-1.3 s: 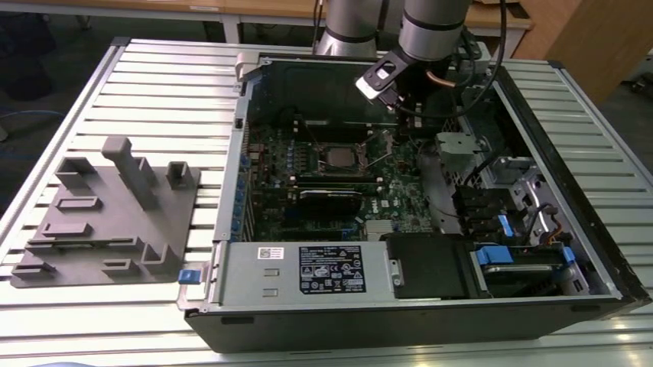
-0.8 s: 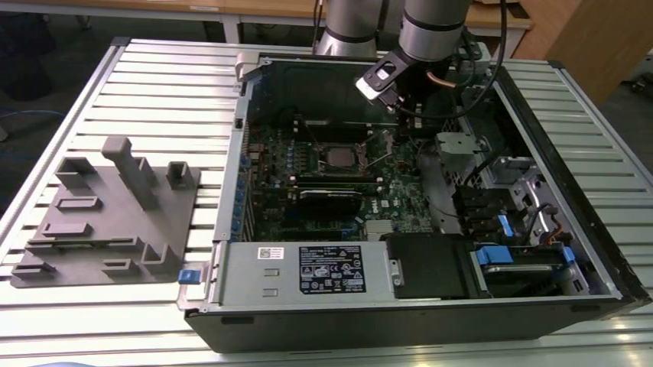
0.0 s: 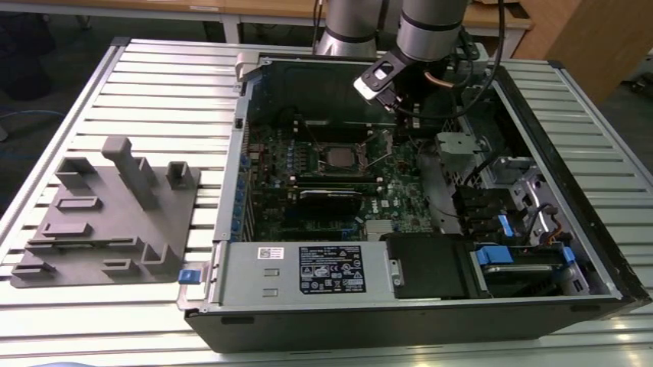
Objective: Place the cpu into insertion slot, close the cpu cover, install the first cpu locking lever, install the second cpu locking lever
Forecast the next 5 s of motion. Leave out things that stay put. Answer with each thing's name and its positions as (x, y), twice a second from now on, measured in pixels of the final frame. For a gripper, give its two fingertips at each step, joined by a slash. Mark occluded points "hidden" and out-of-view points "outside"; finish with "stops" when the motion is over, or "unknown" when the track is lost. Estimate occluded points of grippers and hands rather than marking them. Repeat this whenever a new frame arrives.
gripper: (400, 147)/(400, 147) (397, 147)/(397, 147) (395, 147)/(395, 147) (394, 147)/(394, 147) (394, 147)/(394, 147) (393, 147)/(393, 147) (390, 147)/(390, 147) (386, 147)/(386, 147) (382, 147)/(382, 147) (378, 147)/(378, 147) (376, 147)/(376, 147)

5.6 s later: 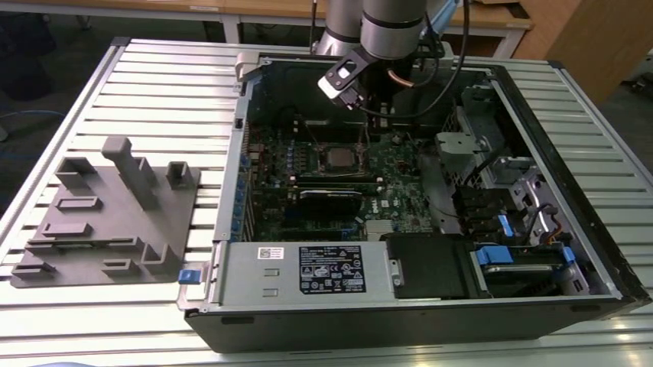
metal CPU socket cover: (363, 143) (356, 147) (349, 152) (342, 156) stops

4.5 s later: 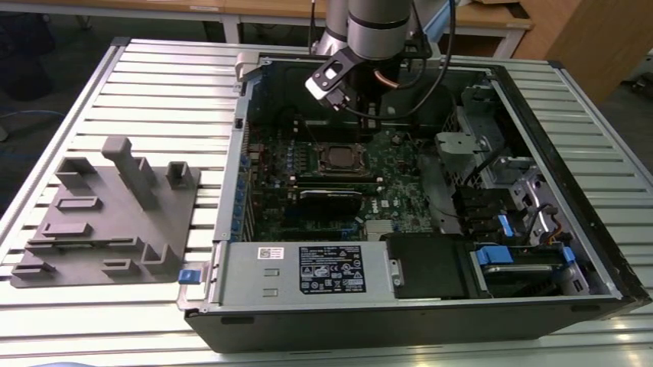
gripper: (365, 148)/(365, 148) (364, 148)/(364, 148) (362, 148)/(362, 148) (358, 149)/(358, 148) (356, 149)/(356, 149) (356, 149)/(356, 149) (353, 149)/(353, 149) stops

